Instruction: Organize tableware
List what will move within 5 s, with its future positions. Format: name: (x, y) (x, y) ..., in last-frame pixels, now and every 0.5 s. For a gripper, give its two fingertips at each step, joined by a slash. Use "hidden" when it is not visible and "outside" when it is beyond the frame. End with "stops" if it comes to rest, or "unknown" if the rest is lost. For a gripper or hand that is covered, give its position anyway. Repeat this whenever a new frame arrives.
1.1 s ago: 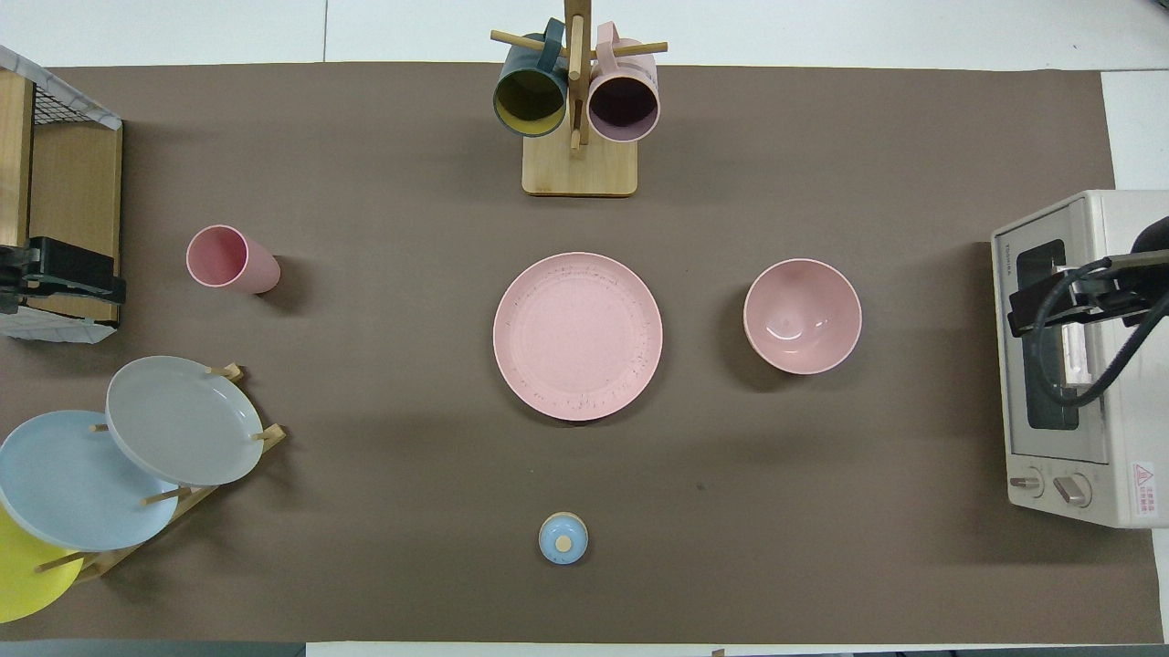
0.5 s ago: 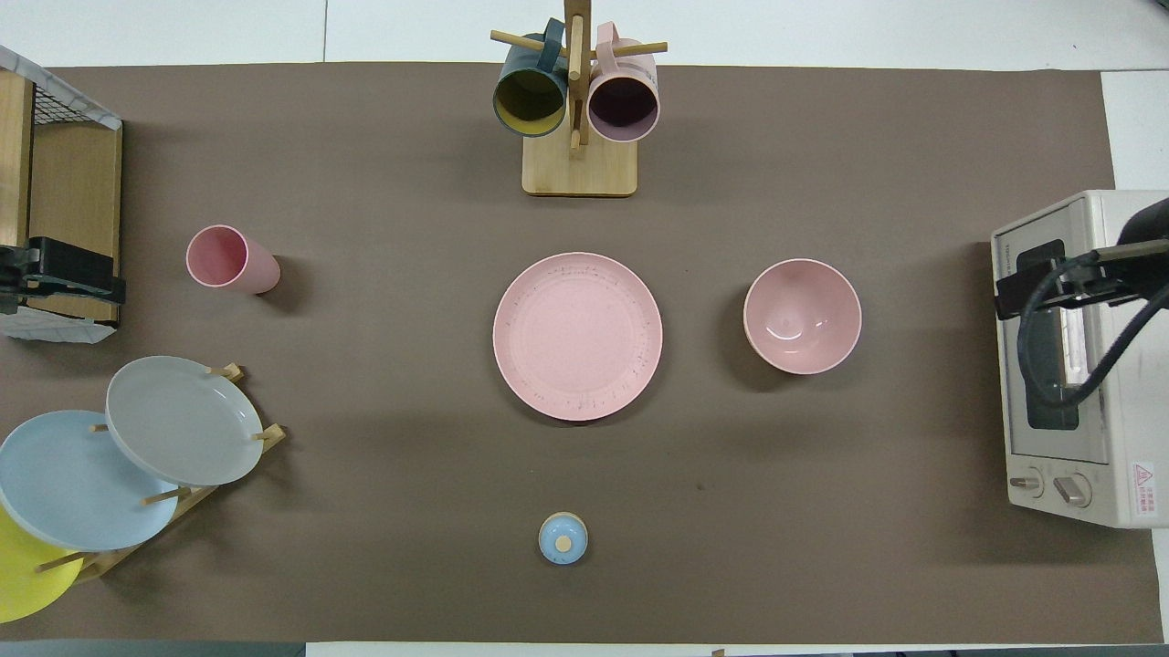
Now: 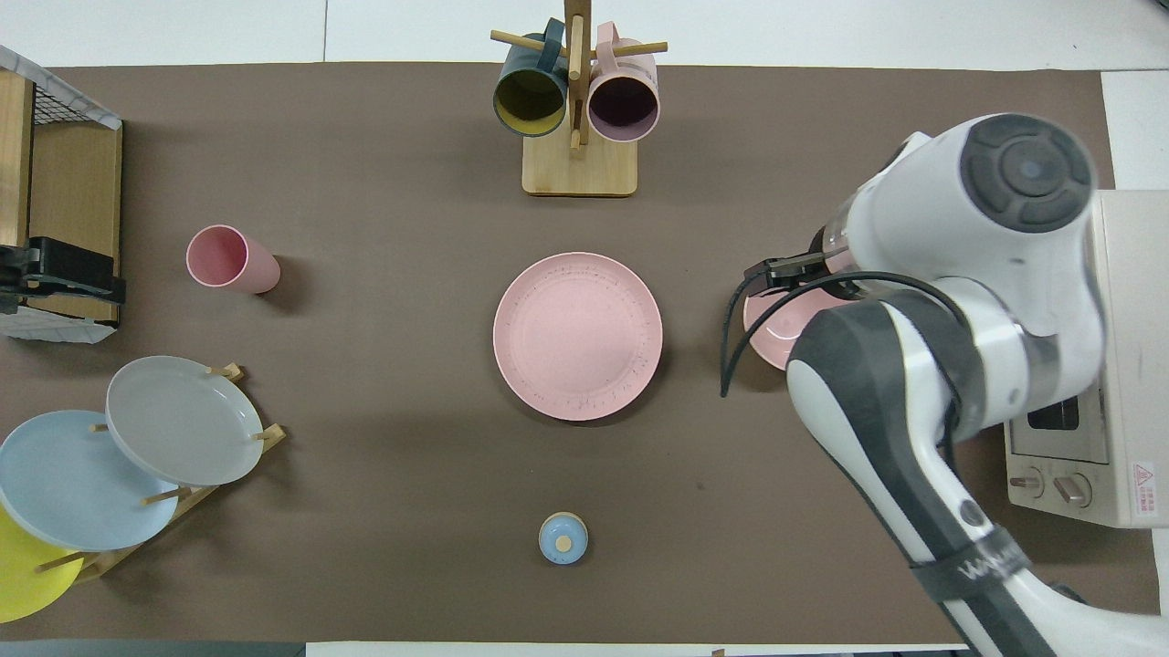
pink bowl: (802, 316) (802, 316) hidden hidden (568, 320) (578, 330) (579, 334) hidden (579, 334) stops
pink cup: (232, 259) (232, 259) (232, 259) (232, 259) (232, 259) (232, 259) (232, 259) (232, 259) (227, 256) (311, 253) (446, 270)
robot's left gripper: (111, 290)/(9, 300) (111, 290)/(9, 300) (112, 290)/(10, 300) (112, 290)/(10, 300) (168, 244)/(79, 253) (264, 224)/(194, 237) (288, 239)/(220, 252) (290, 256)/(239, 265) (255, 257)/(252, 257) (292, 230)/(288, 231) (539, 266)/(535, 268)
robot's right gripper: (845, 274)/(766, 287) (781, 304)/(713, 308) (756, 318)/(730, 319) (730, 311)/(727, 312) (598, 309)/(594, 310) (532, 324)/(529, 324) (530, 335)/(526, 335) (566, 309)/(508, 305) (839, 242)/(747, 241) (1048, 284)/(943, 291) (1058, 293)/(960, 299)

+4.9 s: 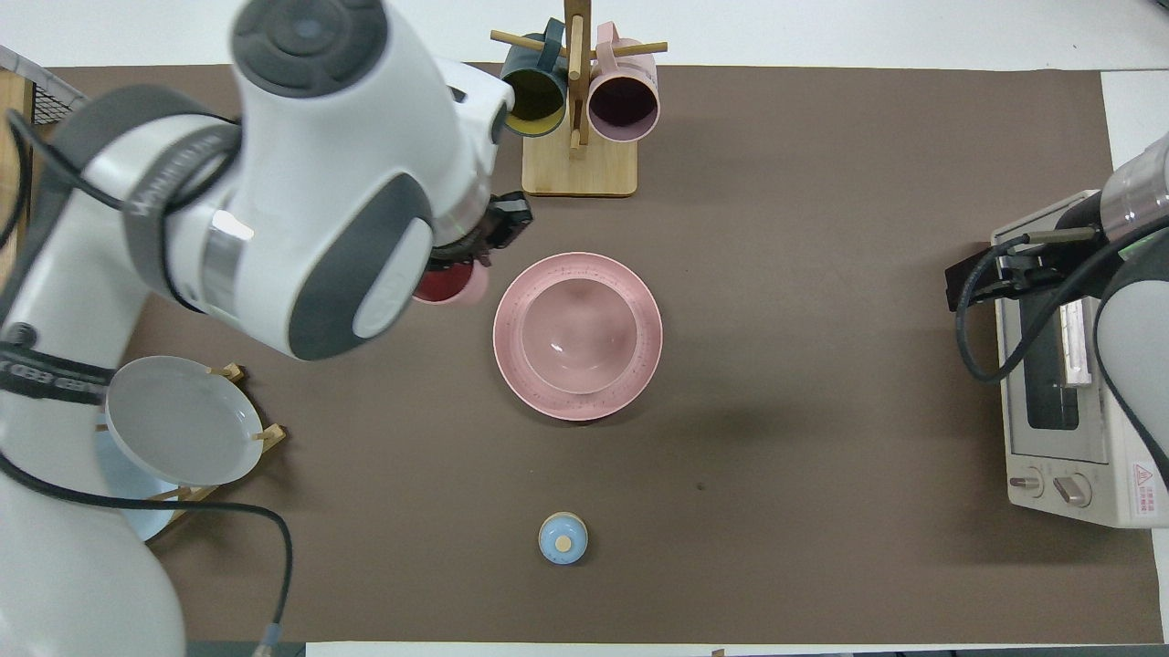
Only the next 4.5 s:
pink cup: (446, 270) hidden hidden hidden hidden (577, 330) stops
robot's left gripper: (487, 256)/(483, 257) (574, 285)/(570, 286) (589, 307)/(586, 309) (596, 317)/(593, 318) (615, 304)/(569, 325) (517, 251)/(442, 291) (205, 263)/(103, 291) (159, 304)/(64, 321) (184, 309)/(85, 318) (173, 310)/(69, 319)

